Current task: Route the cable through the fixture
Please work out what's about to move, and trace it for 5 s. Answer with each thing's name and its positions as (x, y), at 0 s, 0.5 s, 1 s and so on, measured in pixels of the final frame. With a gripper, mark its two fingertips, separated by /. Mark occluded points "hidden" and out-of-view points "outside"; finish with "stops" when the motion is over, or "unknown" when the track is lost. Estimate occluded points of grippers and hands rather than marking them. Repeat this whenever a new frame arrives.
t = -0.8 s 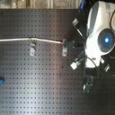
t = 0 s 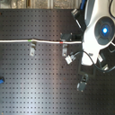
white cable with green and red marks: (55, 42) (56, 43) (56, 43) (56, 44) (57, 44) (58, 44) (59, 43) (59, 42) (59, 40) (58, 39) (57, 38)
robot's right gripper: (85, 44)/(85, 43) (83, 44)/(84, 43) (84, 46)/(84, 45) (87, 49)/(88, 48) (86, 48)/(87, 47) (88, 50)/(89, 50) (93, 50)/(94, 49) (98, 46)/(99, 45) (93, 46)/(94, 46) (90, 44)/(91, 44) (89, 40)/(90, 40)

